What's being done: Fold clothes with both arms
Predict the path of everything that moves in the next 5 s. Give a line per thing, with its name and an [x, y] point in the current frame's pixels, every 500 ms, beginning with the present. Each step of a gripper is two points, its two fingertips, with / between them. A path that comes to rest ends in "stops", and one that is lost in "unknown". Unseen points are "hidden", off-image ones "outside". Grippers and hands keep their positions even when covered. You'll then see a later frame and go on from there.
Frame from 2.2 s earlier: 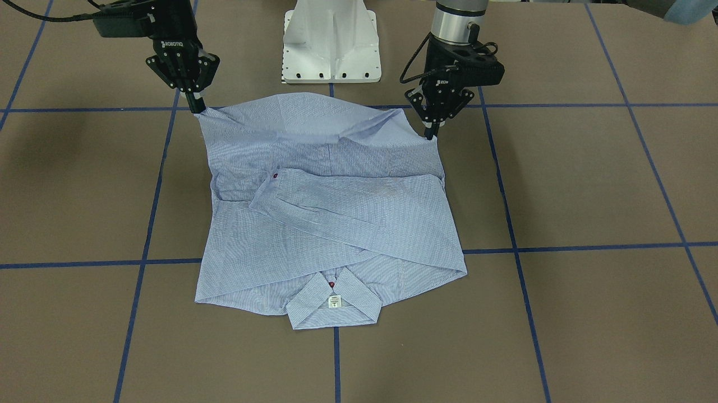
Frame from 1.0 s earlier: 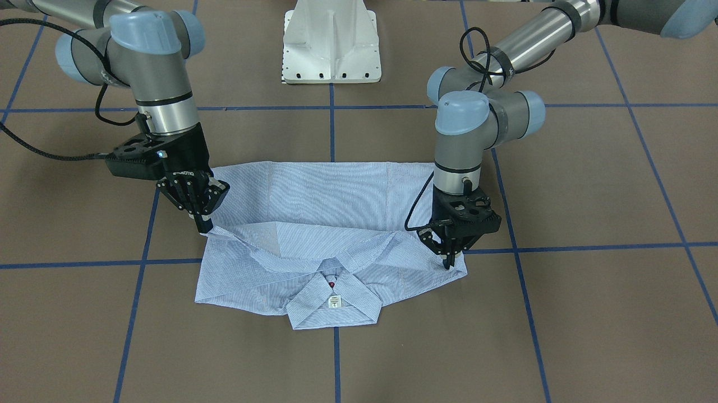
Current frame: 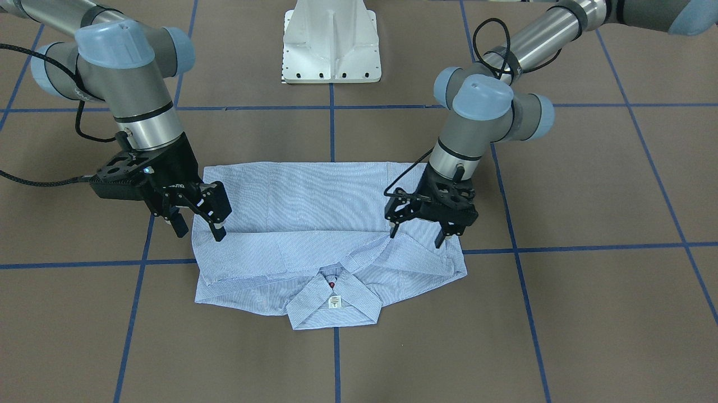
robot's left gripper: [434, 246]/[393, 236] [409, 237]/[372, 225] [400, 250]/[370, 240] [377, 248]/[377, 248] [365, 268]/[365, 268] [376, 302]/[374, 302] [380, 291]/[350, 284] [440, 219]/[398, 205] [462, 181]/[424, 170] [443, 172]/[416, 167] [444, 176]/[422, 172]

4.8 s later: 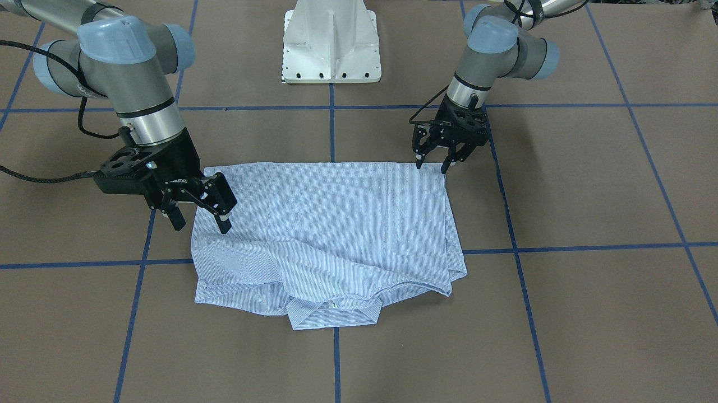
light blue striped shirt: [329, 237] [329, 237] [329, 237] [330, 237] [371, 263] [383, 278] [384, 282] [384, 282] [384, 282] [382, 281] [378, 278]
robot's left gripper: [442, 175]/[421, 171] [445, 177]/[424, 174] [432, 174]/[428, 173] [455, 188]/[455, 188] [511, 277]/[511, 277] [496, 364]/[495, 364] [499, 330]/[468, 325] [509, 282]/[462, 271] [504, 276]/[457, 266] stops
robot's right gripper: [227, 231]/[185, 228] [227, 231]/[185, 228] [228, 231]/[185, 228] [230, 229]/[188, 227] [234, 227]/[192, 225] [240, 224]/[199, 222] [272, 210]/[233, 207] [296, 196]/[263, 187] [296, 200]/[275, 192] [293, 202]/[275, 195] [292, 201]/[280, 196]

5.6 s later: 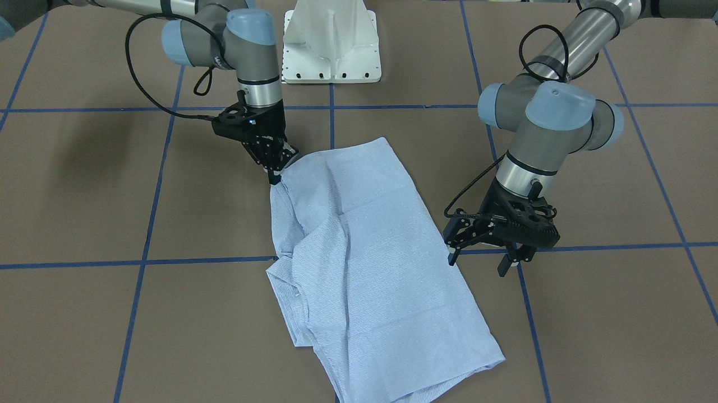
light blue striped shirt: [374, 275] [362, 261] [351, 249] [351, 249] [351, 249] [351, 249] [351, 249] [351, 249] [351, 245] [350, 240] [350, 236]
robot's left gripper: [499, 275]/[453, 264] [490, 270]/[445, 259] [460, 219]/[420, 206] [441, 144]/[409, 138] [410, 127]/[397, 127] [395, 113]/[380, 113] [387, 114]/[373, 115] [386, 117]/[372, 117] [382, 119]/[372, 119] [380, 120]/[374, 120] [368, 100]/[368, 100]
robot's right gripper: [276, 183]/[276, 183] [276, 142]/[276, 142] [280, 136]/[279, 136] [279, 139]/[279, 139] [277, 140]/[277, 140] [276, 141]/[276, 141] [275, 141]/[275, 141] [274, 140]/[274, 140] [275, 140]/[275, 140] [275, 140]/[275, 140] [273, 133]/[273, 133]

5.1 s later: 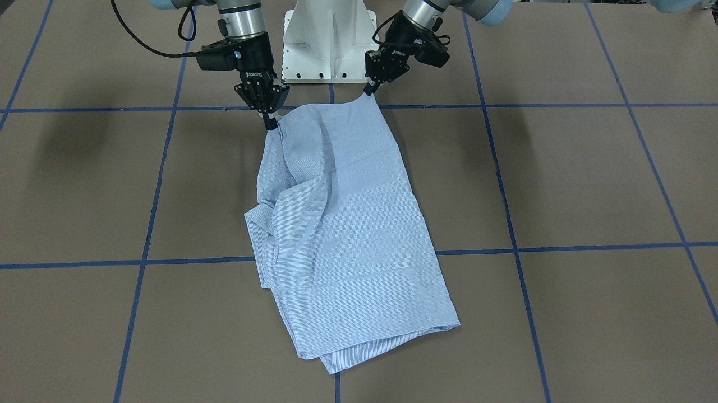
light blue striped shirt: [350, 235] [338, 185] [331, 168] [337, 203] [346, 216] [353, 226] stops
robot's left gripper: [367, 95]/[367, 95] [368, 34]/[367, 34] [384, 98]/[383, 98] [412, 191]/[411, 191] [420, 249]/[419, 249] [431, 270]/[430, 270] [446, 270]/[427, 271] [496, 230]/[452, 221] [632, 183]/[578, 169] outside outside
robot's right gripper: [272, 129]/[272, 129] [260, 69]/[260, 69] [267, 103]/[267, 103] [273, 164]/[273, 164] [293, 222]/[293, 222] [293, 250]/[292, 250] [305, 255]/[276, 246] [271, 250]/[225, 242] [98, 200]/[38, 203] outside outside

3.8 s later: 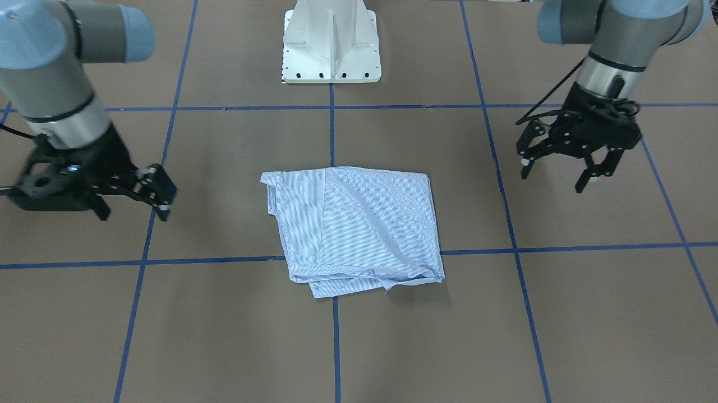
robot's left gripper: [573, 193]/[523, 180] outside/[694, 154] outside outside outside outside outside stops
robot's right gripper: [169, 219]/[114, 218] outside outside outside stops

